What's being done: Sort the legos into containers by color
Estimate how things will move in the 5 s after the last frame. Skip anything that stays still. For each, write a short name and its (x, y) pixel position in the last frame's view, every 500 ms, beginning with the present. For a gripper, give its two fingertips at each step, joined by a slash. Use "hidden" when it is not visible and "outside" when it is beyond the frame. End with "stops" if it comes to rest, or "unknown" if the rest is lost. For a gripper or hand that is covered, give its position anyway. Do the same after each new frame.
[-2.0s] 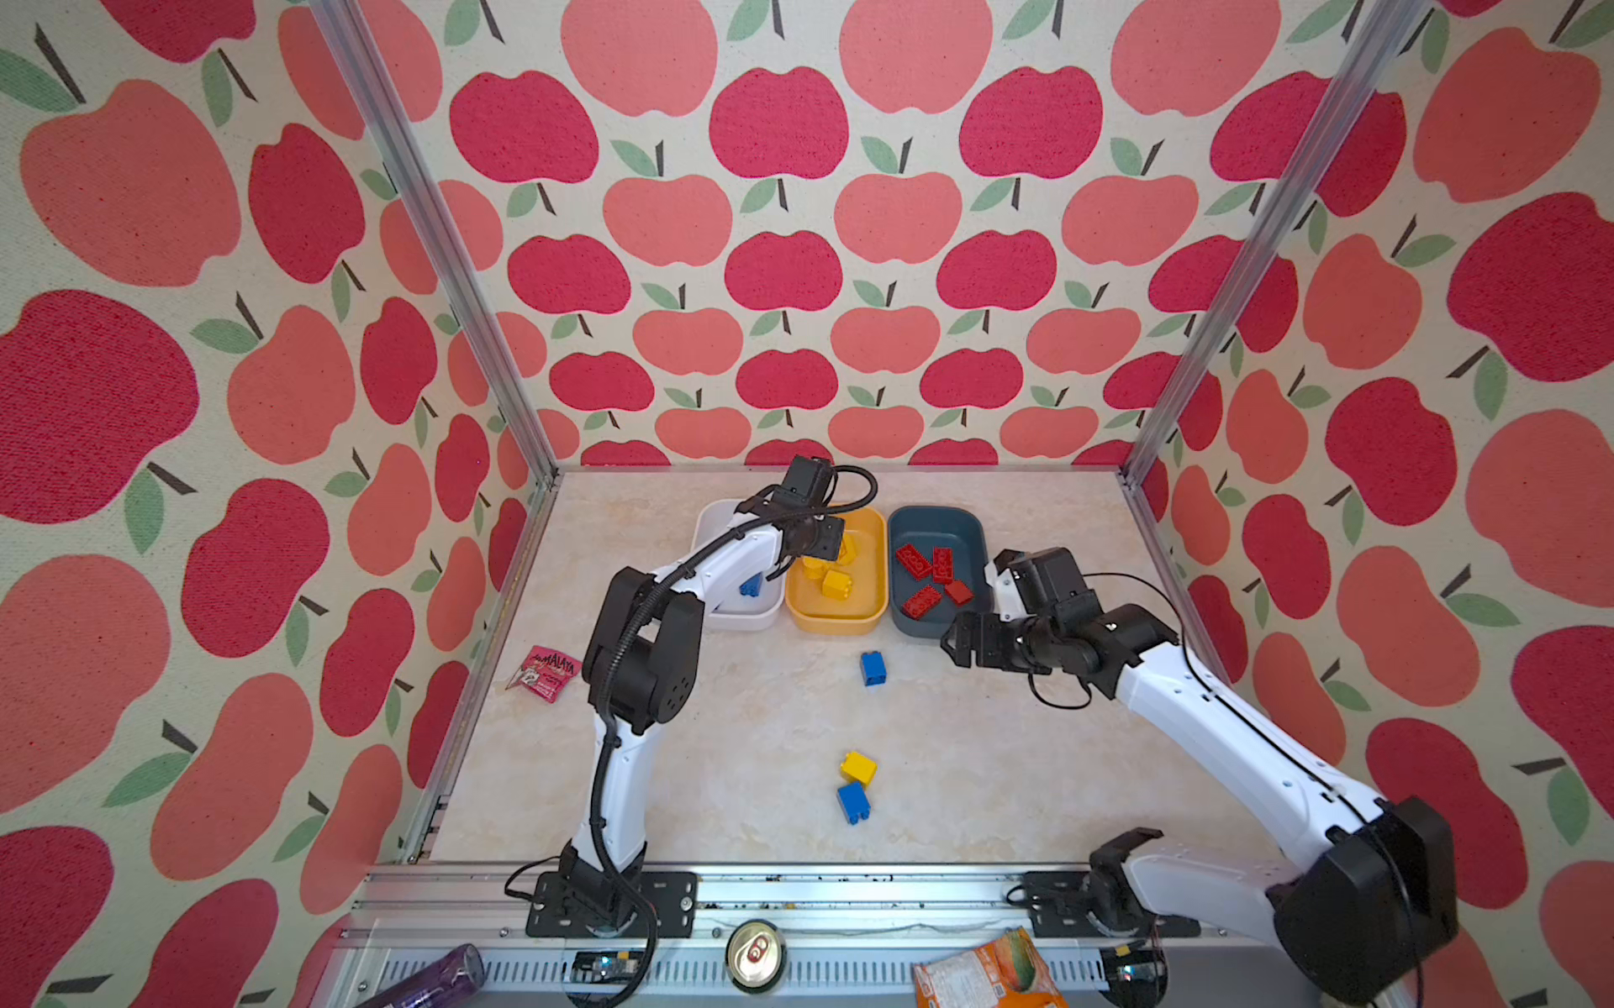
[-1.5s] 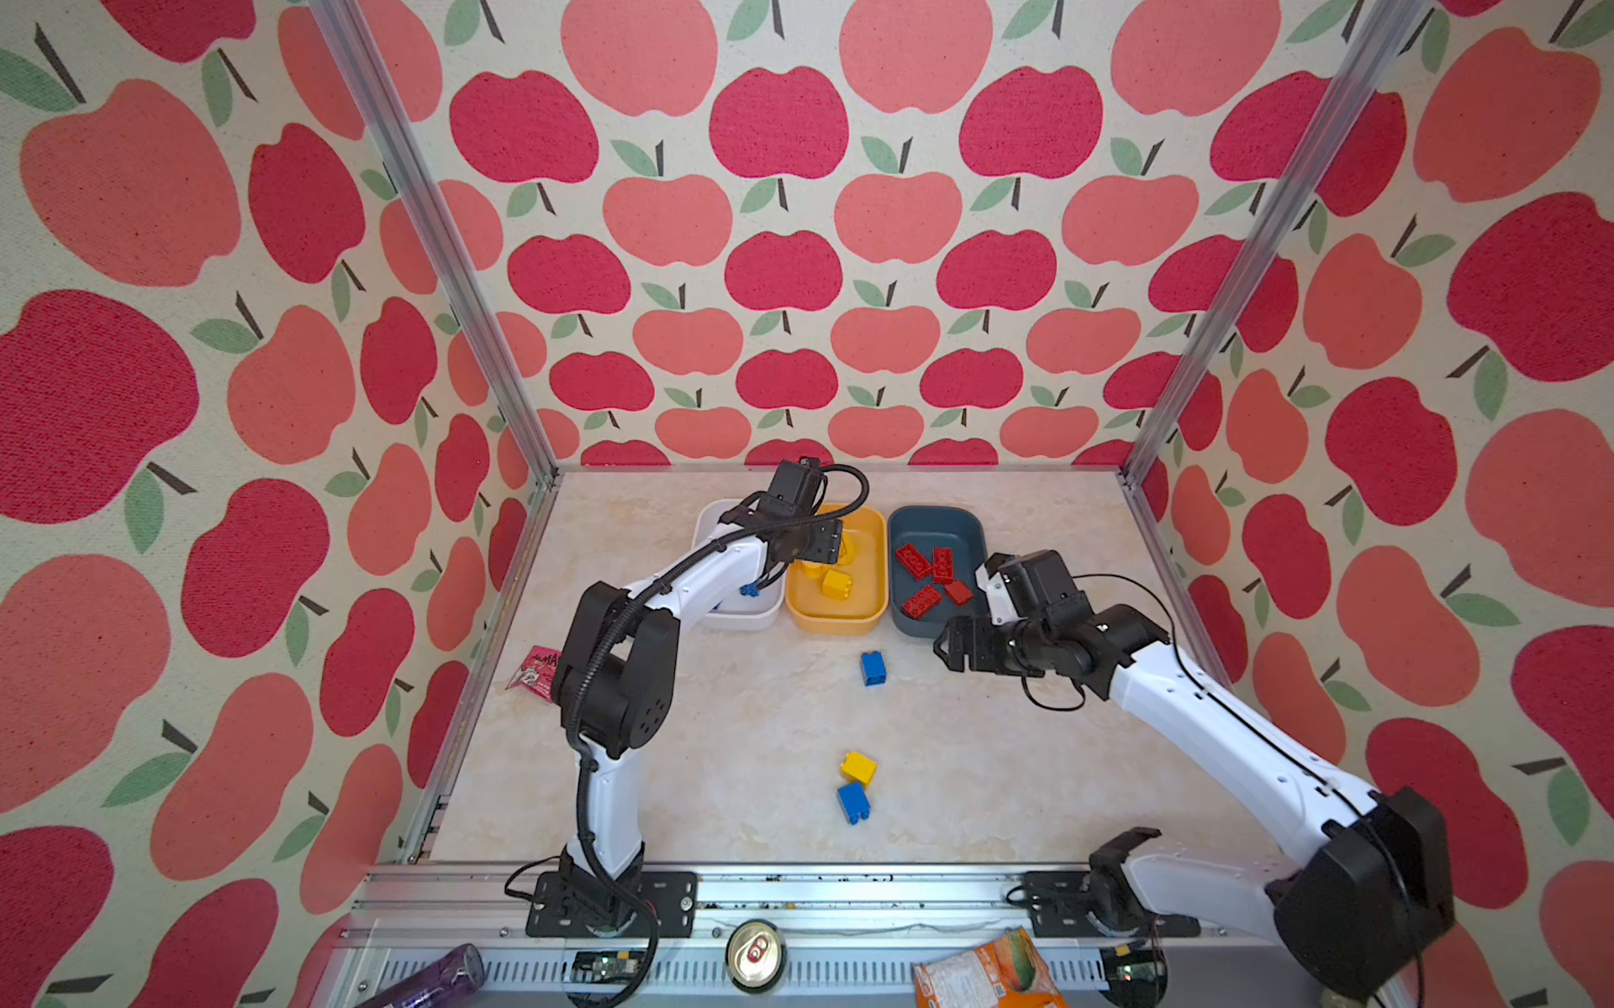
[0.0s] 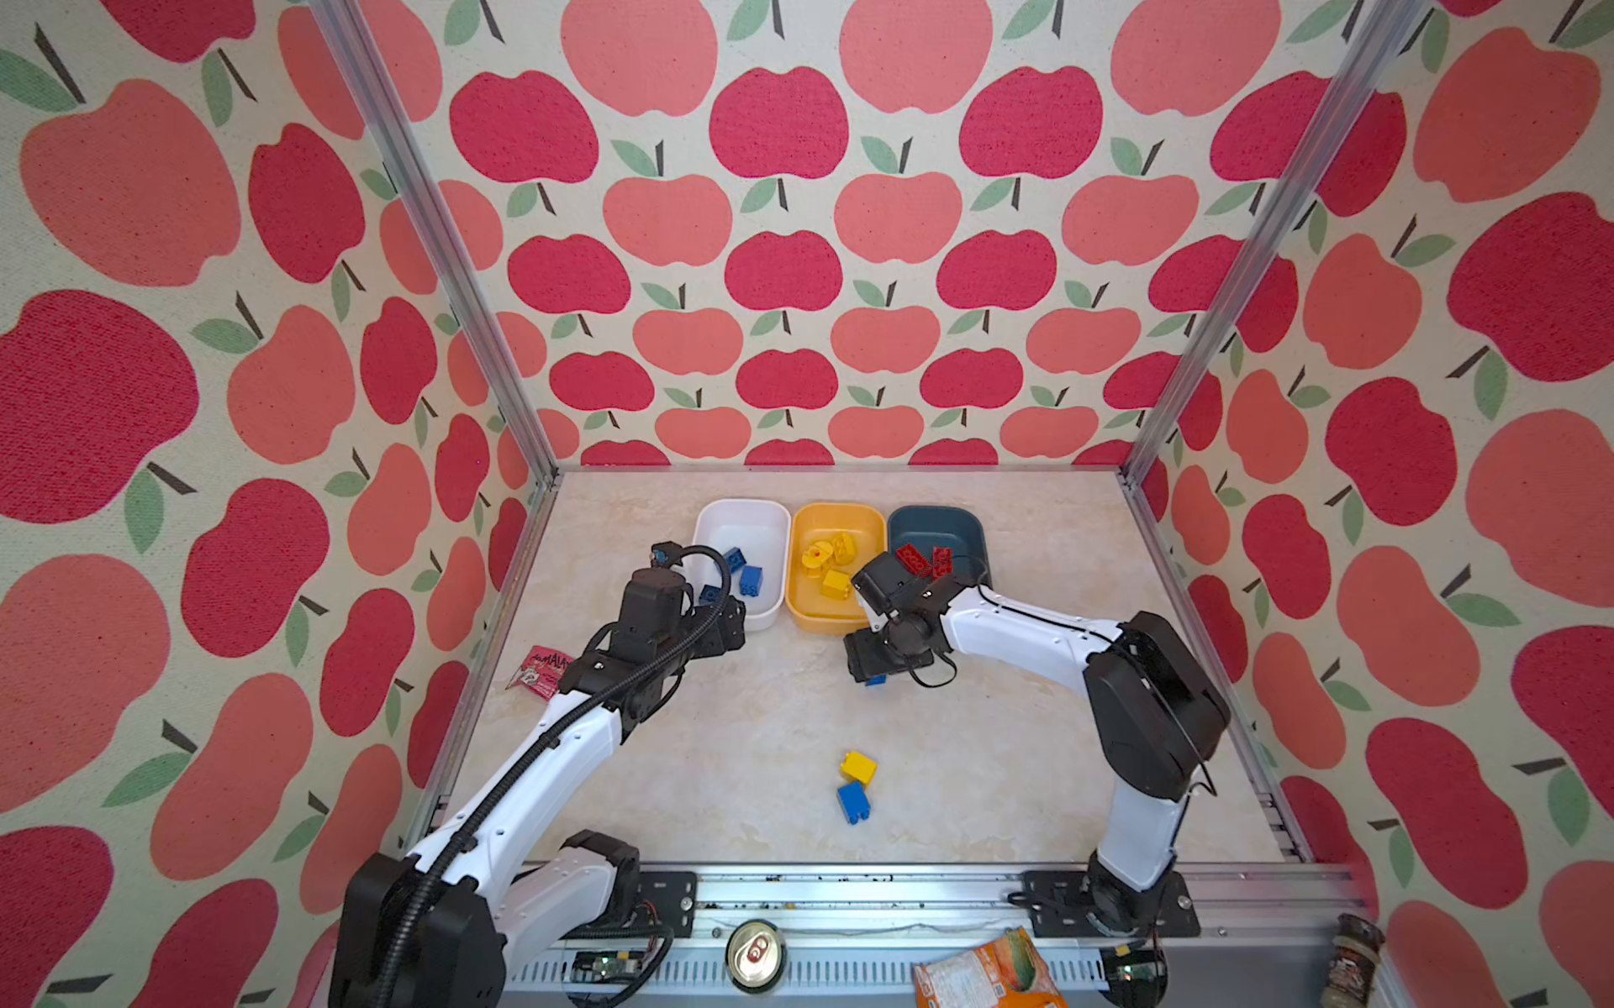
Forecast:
blue lego brick: (873, 668) hidden hidden hidden hidden hidden (767, 557) stops
right gripper: (852, 670)/(890, 665) (859, 675)/(888, 667) (855, 675)/(883, 668) (824, 641)/(849, 640) (769, 577)/(792, 587) (765, 562)/(785, 573) (760, 547)/(778, 560) (757, 548)/(779, 563) (771, 591)/(796, 609) (795, 656)/(823, 679) (815, 726)/(848, 752)

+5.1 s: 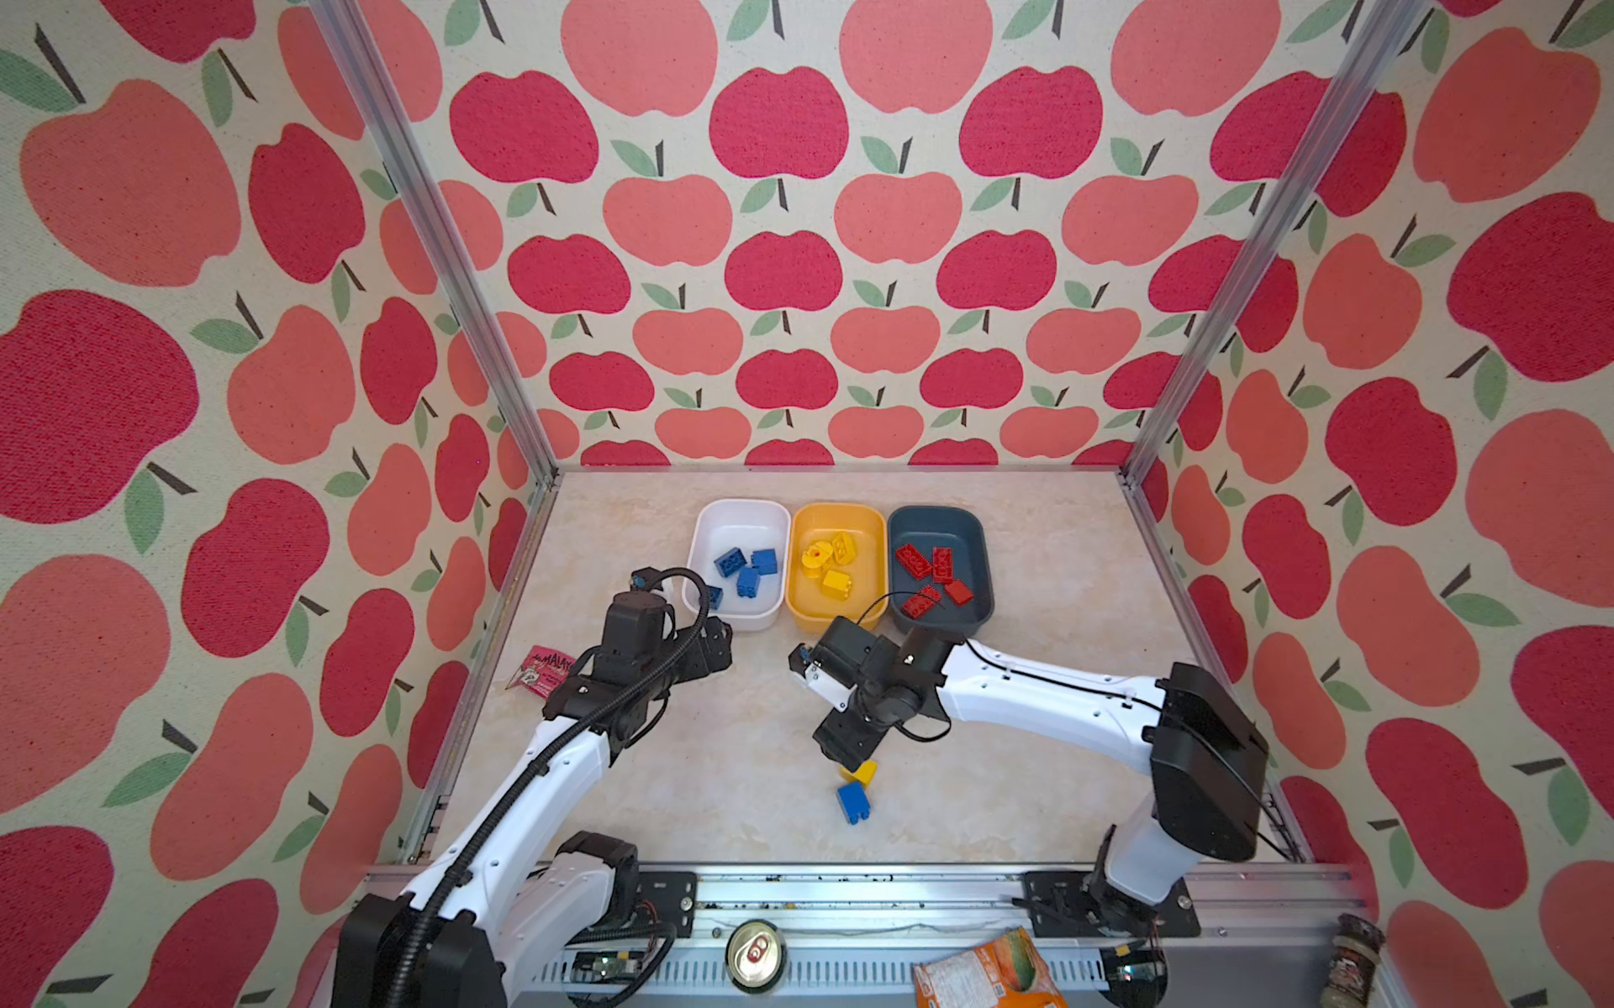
yellow lego brick: (857, 766) hidden hidden hidden hidden hidden hidden hidden (845, 567) stops
left gripper: (711, 650)/(731, 655) (711, 650)/(731, 655) (711, 650)/(731, 655) (711, 650)/(731, 655) (715, 650)/(734, 658) (736, 651)/(749, 670) (757, 652)/(764, 683) (772, 659)/(777, 694) (798, 692)/(797, 730) (842, 759)/(825, 786) (869, 796)/(838, 820)
right gripper: (817, 741)/(852, 769) (823, 759)/(860, 783) (830, 764)/(865, 784) (840, 759)/(871, 779) (843, 743)/(872, 762) (844, 664)/(870, 680) (845, 585)/(868, 598) (837, 565)/(859, 580) (851, 581)/(876, 594) (891, 631)/(912, 652) (929, 691)/(951, 716)

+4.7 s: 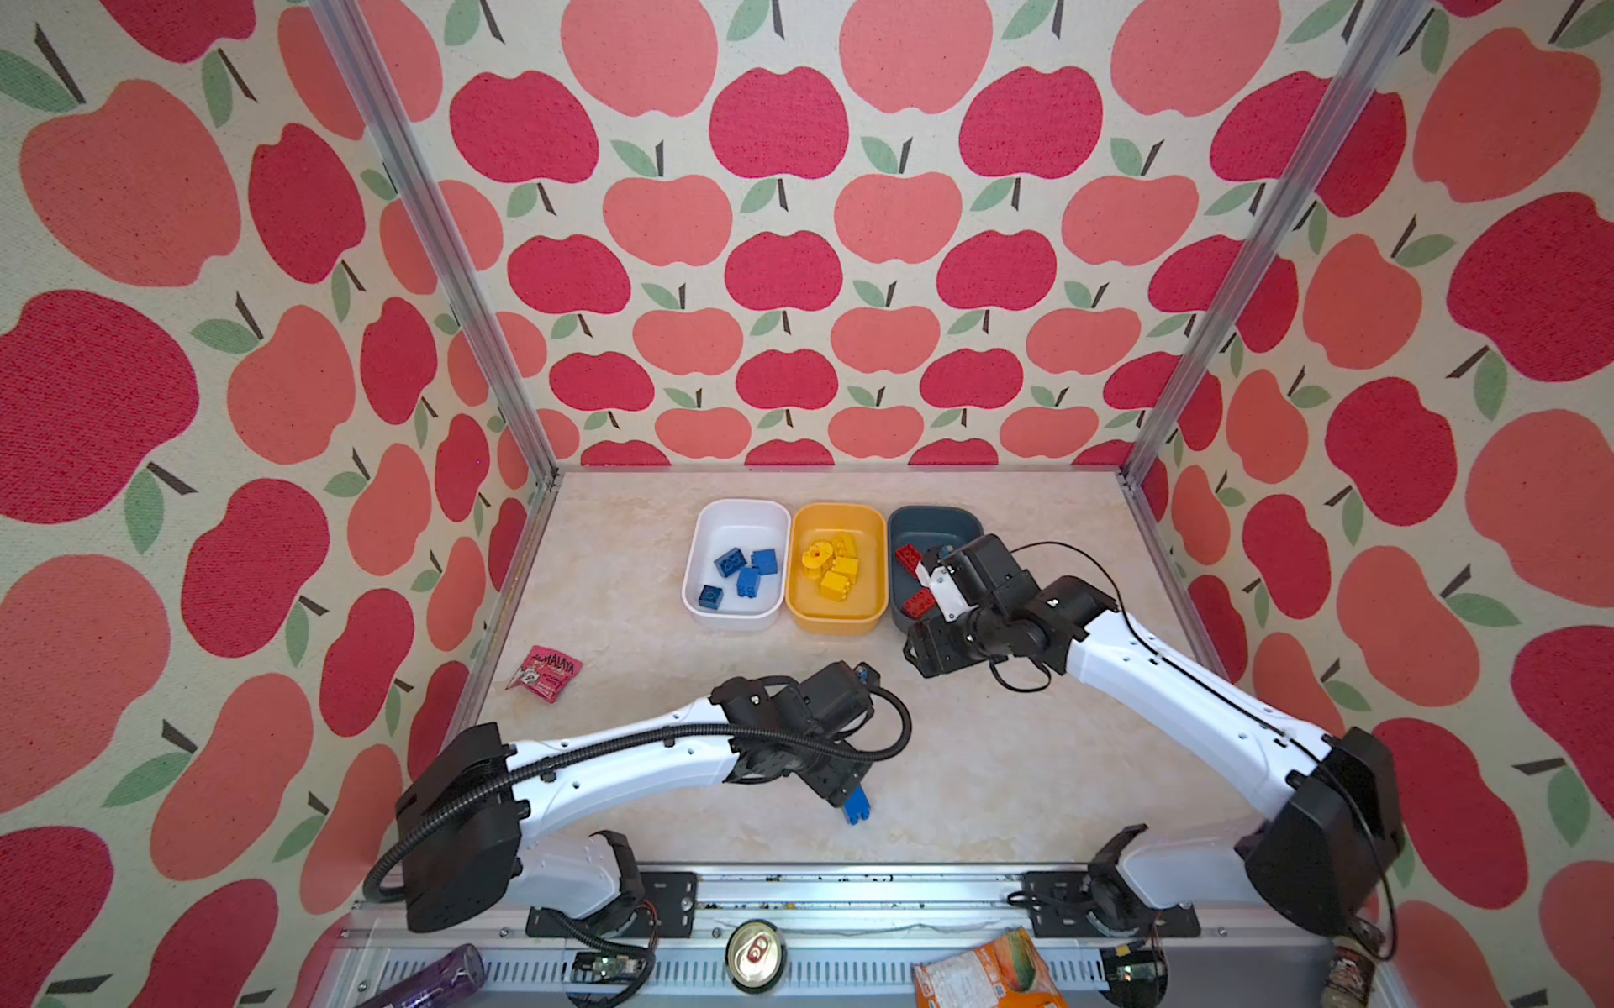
left gripper: (857, 784)/(835, 806) (875, 801)/(840, 827) (878, 806)/(840, 827) (873, 804)/(844, 819) (873, 799)/(845, 814) (850, 784)/(825, 801) (792, 688)/(769, 703) (747, 605)/(724, 615) (738, 585)/(714, 594) stops
right gripper: (905, 650)/(925, 675) (941, 711)/(963, 736) (951, 716)/(976, 741) (951, 716)/(976, 741) (951, 716)/(976, 741) (943, 711)/(971, 736) (923, 706)/(951, 728) (913, 703)/(941, 726) stops

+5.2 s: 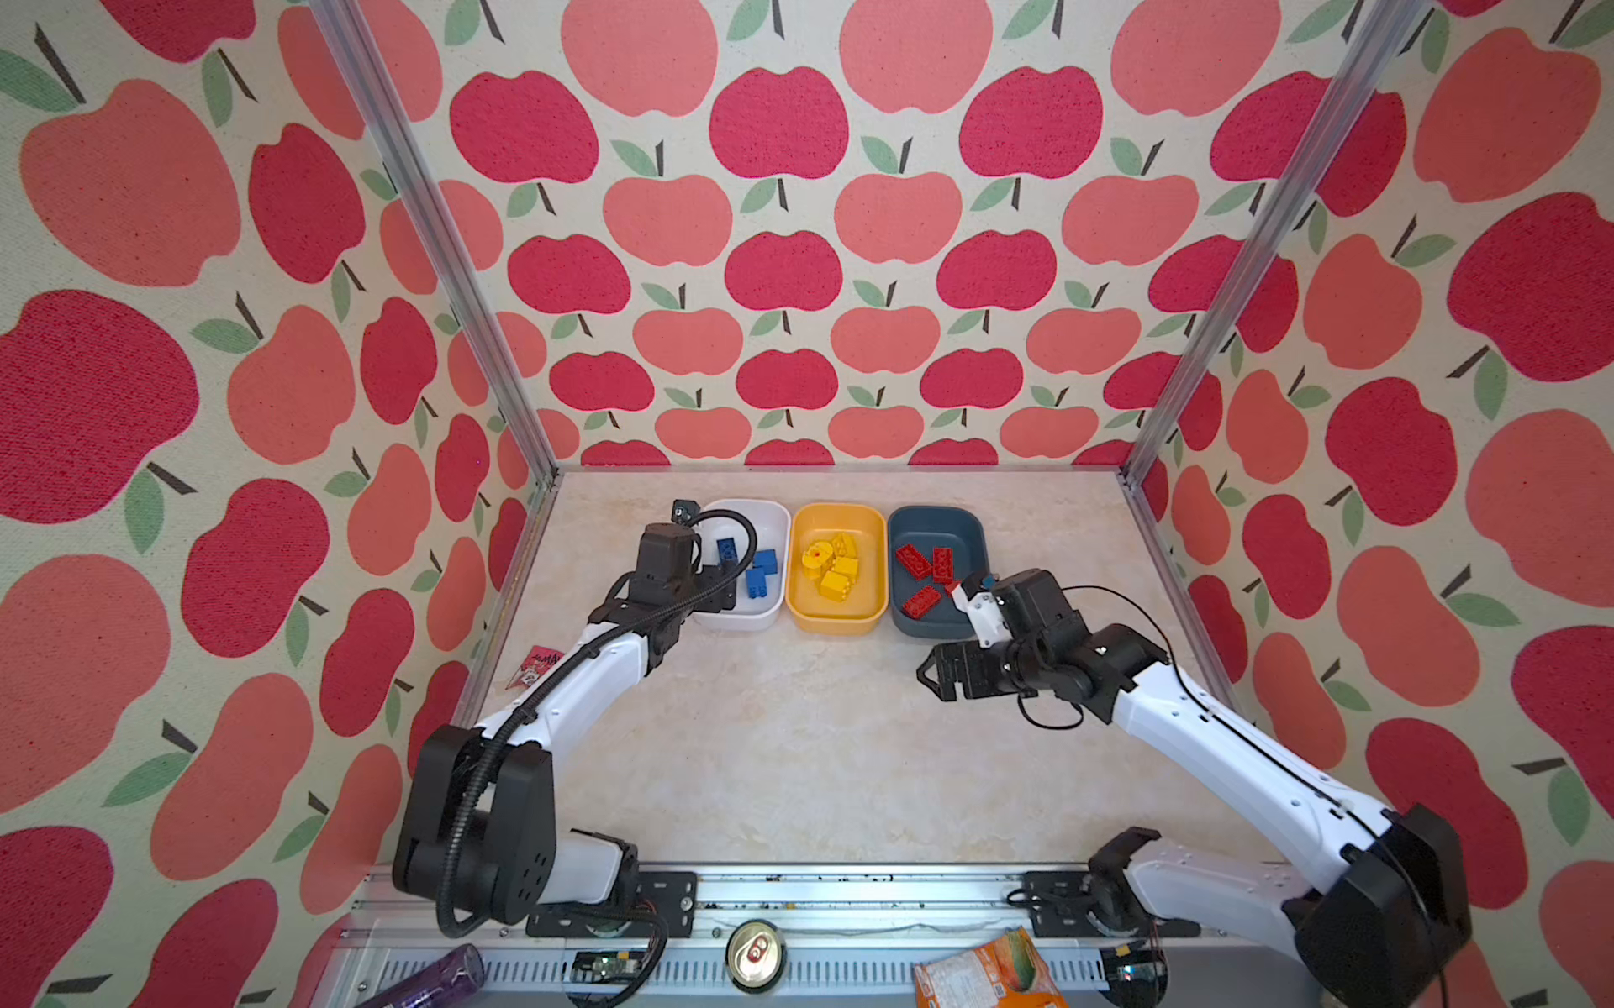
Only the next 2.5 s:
left gripper: (734, 595)/(701, 602) (695, 598)/(664, 607) (656, 602)/(628, 612) (648, 602)/(618, 612) stops
right gripper: (915, 673)/(946, 698) (964, 644)/(981, 670) (1012, 616)/(1017, 641) (1020, 610)/(1021, 640) stops

